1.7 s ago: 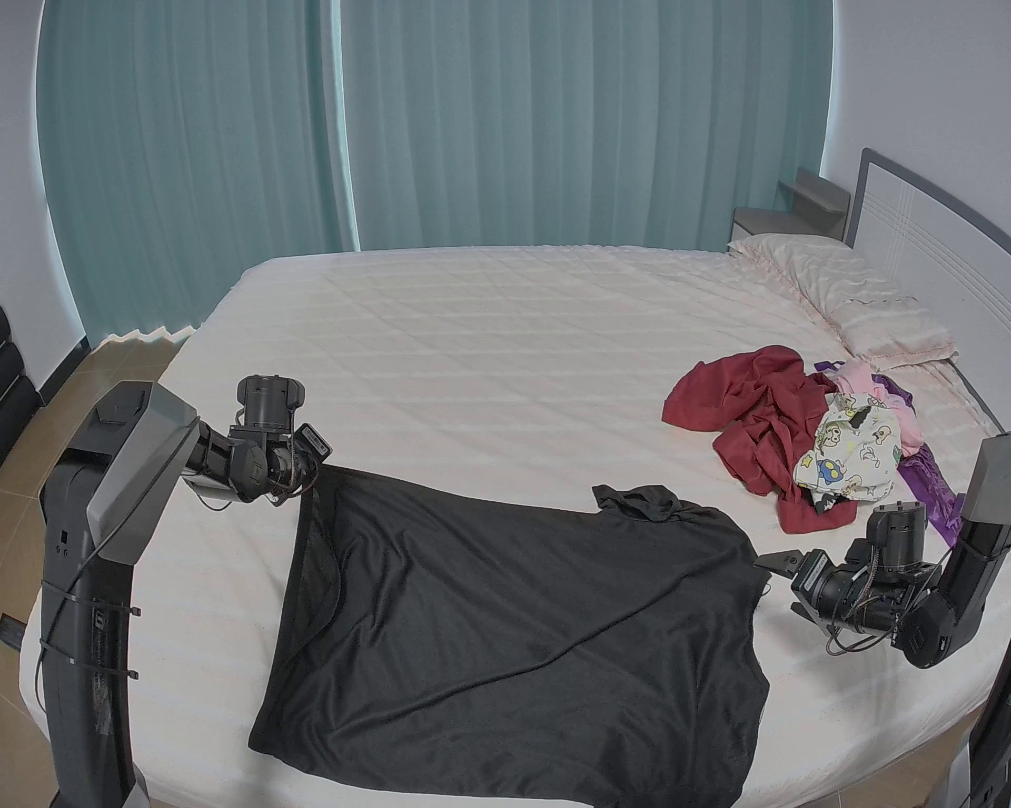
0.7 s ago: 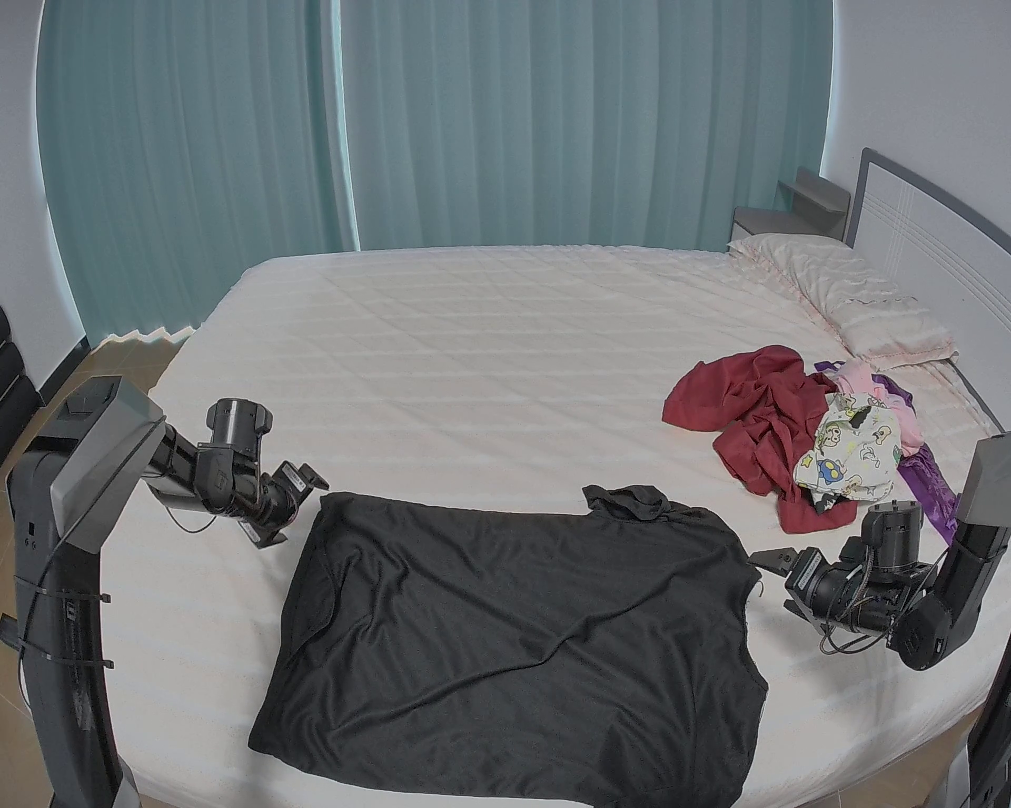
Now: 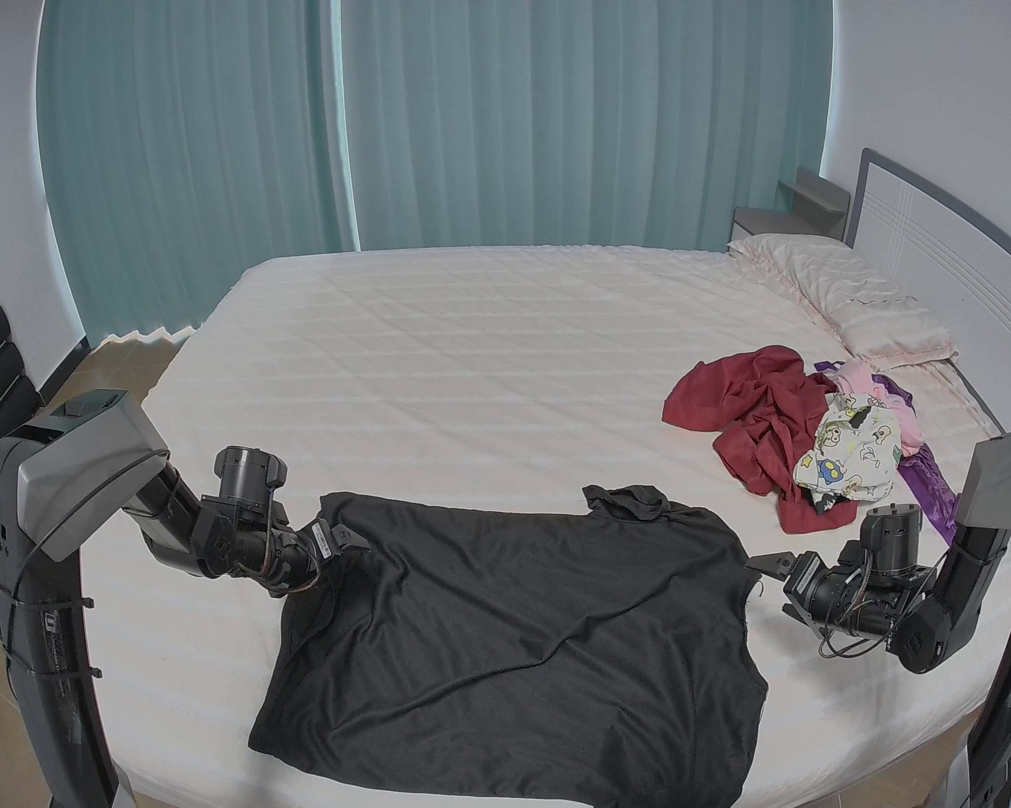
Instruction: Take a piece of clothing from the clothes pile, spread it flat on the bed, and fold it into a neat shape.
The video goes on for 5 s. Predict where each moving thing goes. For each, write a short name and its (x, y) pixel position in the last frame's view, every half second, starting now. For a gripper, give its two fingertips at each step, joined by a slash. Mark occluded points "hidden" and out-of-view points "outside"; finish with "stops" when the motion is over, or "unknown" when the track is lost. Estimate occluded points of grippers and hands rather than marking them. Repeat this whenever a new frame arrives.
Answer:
robot's left gripper: (312, 581)/(365, 548) (307, 589)/(355, 568) (315, 576)/(318, 575) (282, 554)/(285, 552) (265, 556)/(279, 549) (256, 599)/(303, 563) (271, 622)/(307, 570) (279, 635)/(312, 581) stops
robot's right gripper: (750, 562)/(785, 605) (752, 560)/(786, 603) (753, 560)/(787, 604) (753, 561)/(787, 604) (753, 560)/(787, 604) (730, 524)/(766, 569) (656, 476)/(697, 526) (636, 478)/(676, 524) (646, 500)/(655, 510) (662, 461)/(664, 463) (671, 407)/(672, 410)

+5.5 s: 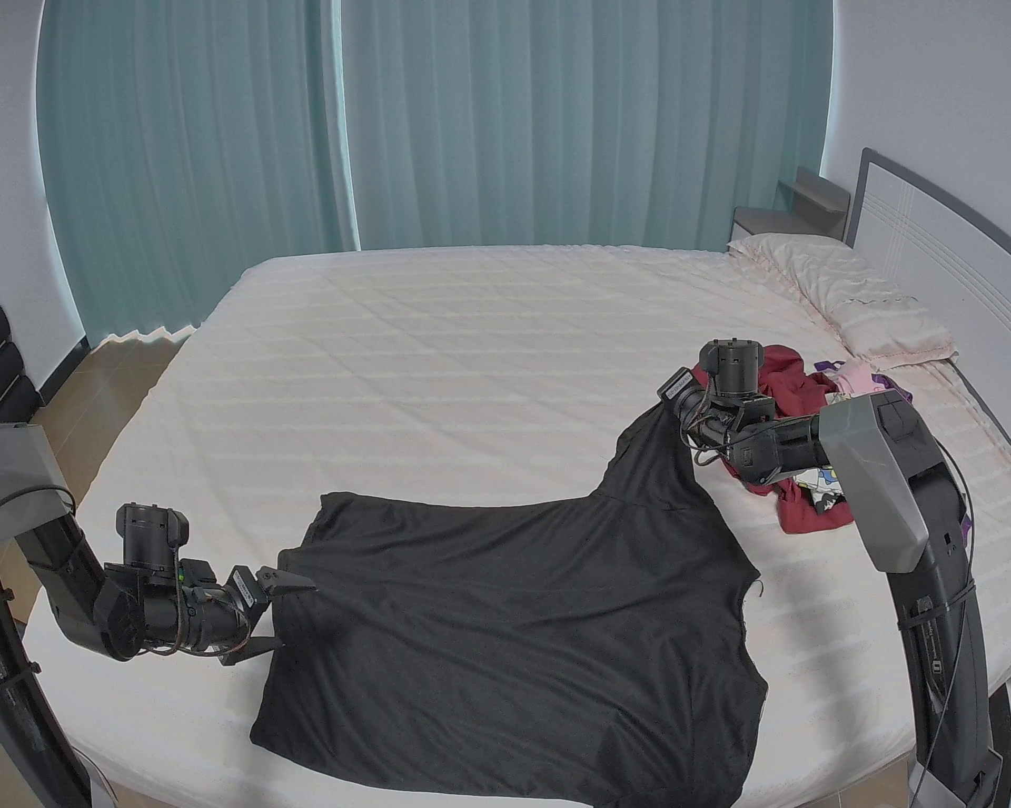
black T-shirt: (521, 639) (520, 644) (520, 644) (524, 640) (528, 635) (532, 631) (530, 635) (529, 616) (529, 583) (529, 570) (529, 570)
robot's left gripper: (279, 640)/(312, 587) (279, 641)/(312, 587) (279, 641)/(312, 587) (279, 641)/(312, 587) (280, 641)/(312, 587) (279, 643)/(312, 589) (279, 643)/(312, 590) (277, 641)/(310, 588) (263, 673)/(300, 622) (253, 681)/(299, 639) (273, 674)/(328, 639)
robot's right gripper: (671, 395)/(673, 398) (657, 385)/(695, 427) (670, 447)/(717, 477) (679, 477)/(709, 490) (697, 454)/(699, 455) (703, 408)/(706, 409) (682, 434)/(730, 456) (709, 489)/(758, 515) (752, 556)/(797, 594) (735, 579)/(778, 620) (725, 578)/(767, 617)

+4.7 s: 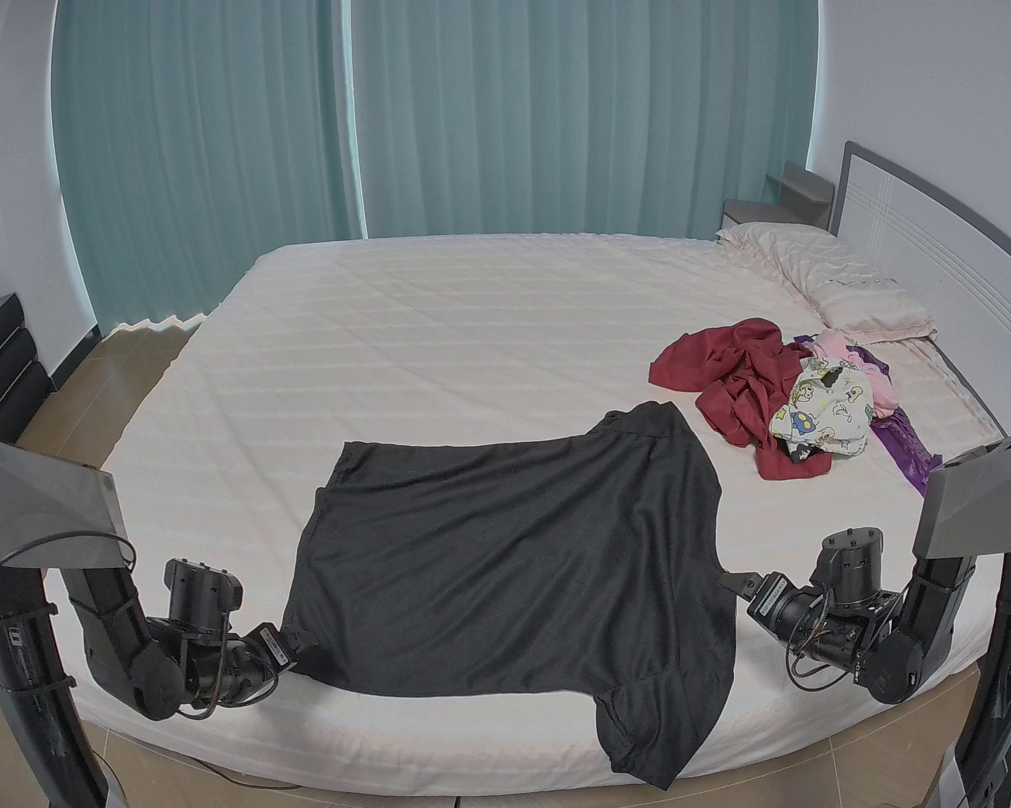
black T-shirt: (529, 570) (529, 570) (528, 570) (526, 570) (521, 564) (516, 557) stops
robot's left gripper: (258, 678)/(310, 640) (272, 675)/(326, 642) (286, 676)/(289, 675) (276, 682)/(280, 680) (276, 683)/(280, 681) (274, 692)/(277, 690) stops
robot's right gripper: (725, 578)/(767, 619) (722, 585)/(765, 623) (721, 608)/(769, 639) (709, 614)/(758, 640) (721, 604)/(724, 605) (729, 537)/(732, 538) (703, 520)/(753, 536) (660, 536)/(713, 563) (592, 602)/(652, 621) (562, 634)/(626, 647) (534, 652)/(602, 660)

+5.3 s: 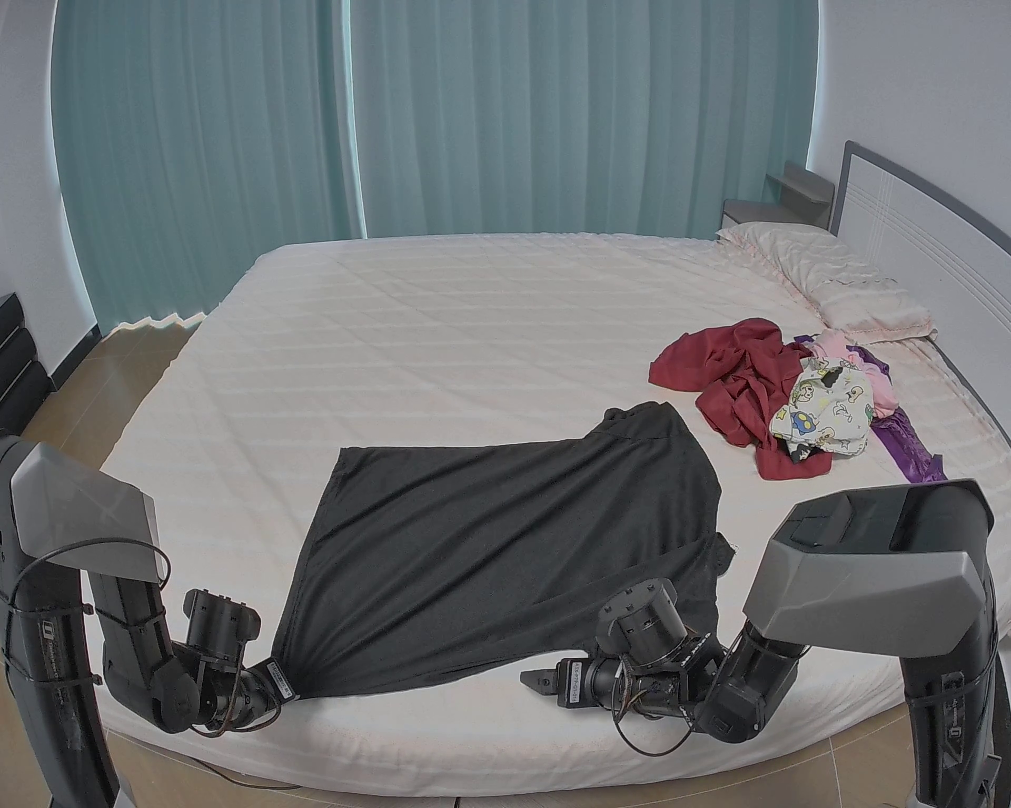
black T-shirt: (512, 554) (512, 554) (512, 554) (512, 554) (514, 557) (516, 560) (520, 567) (525, 587) (525, 615) (521, 601) (518, 587)
robot's left gripper: (275, 695)/(279, 694) (275, 695)/(279, 694) (275, 695)/(279, 694) (275, 695)/(279, 694) (275, 695)/(279, 694) (275, 697)/(278, 696) (276, 692)/(279, 690) (271, 712)/(275, 712) (266, 753)/(270, 752) (264, 745)/(268, 745) (263, 683)/(267, 682)
robot's right gripper: (526, 672)/(596, 671) (528, 680)/(600, 676) (615, 676)/(680, 684) (636, 693)/(697, 703) (651, 704)/(711, 715) (673, 695)/(688, 699) (730, 704)/(733, 704) (762, 737)/(766, 738) (782, 758)/(786, 757) (787, 746)/(791, 746) (781, 684)/(784, 684)

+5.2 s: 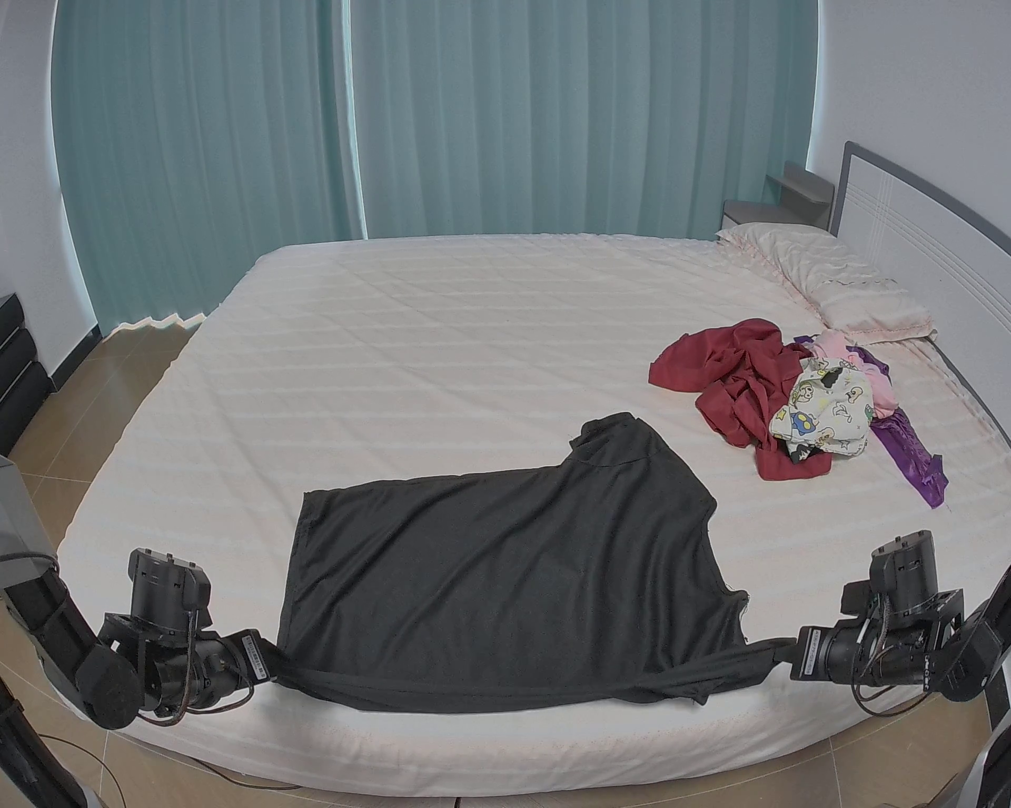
robot's left gripper: (262, 661)/(266, 660) (270, 624)/(274, 622) (275, 598)/(279, 596) (289, 601)/(292, 599) (270, 609)/(325, 578) (270, 642)/(316, 596) (277, 653)/(318, 599) stops
robot's right gripper: (778, 653)/(782, 653) (767, 597)/(771, 598) (744, 566)/(748, 567) (734, 558)/(738, 559) (700, 548)/(756, 572) (695, 532)/(736, 583) (675, 531)/(714, 581) (694, 570)/(697, 572) (706, 556)/(708, 559) (679, 536)/(718, 575) (669, 527)/(712, 571)

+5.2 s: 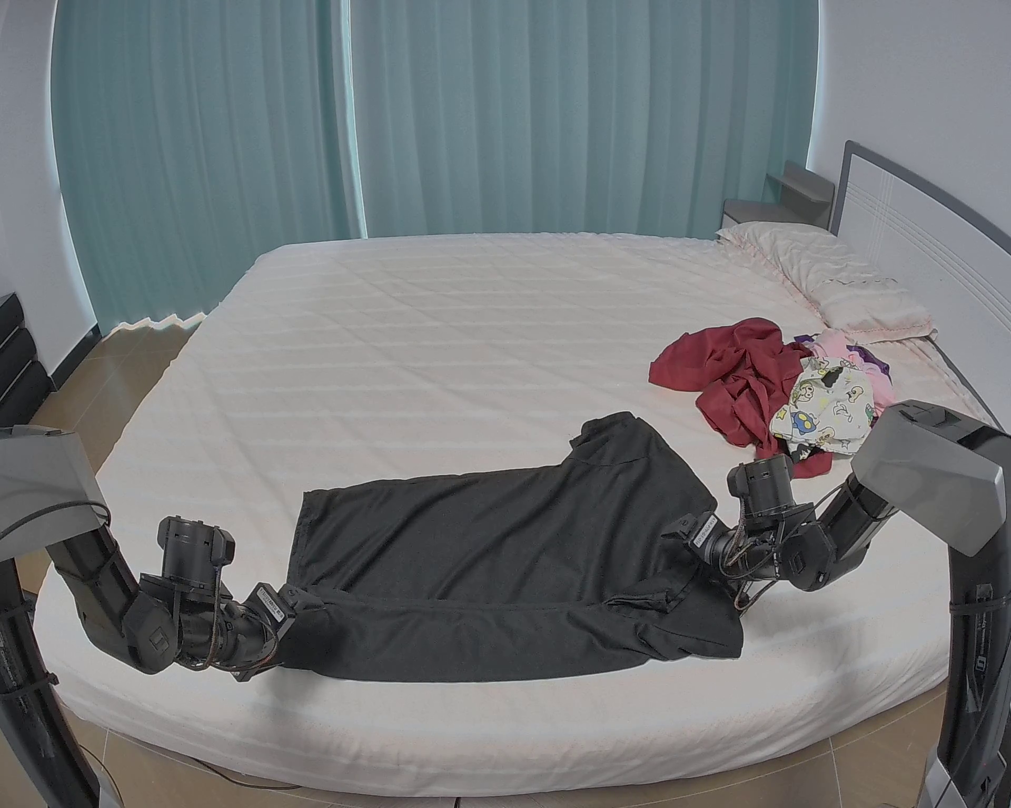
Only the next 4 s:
robot's right gripper: (667, 533)/(711, 576) (694, 563)/(696, 565) (703, 554)/(706, 556) (707, 553)/(710, 555) (696, 608)/(729, 627) (686, 605)/(747, 642) (717, 634)/(720, 636) (732, 652)/(742, 658) (715, 622)/(772, 646)

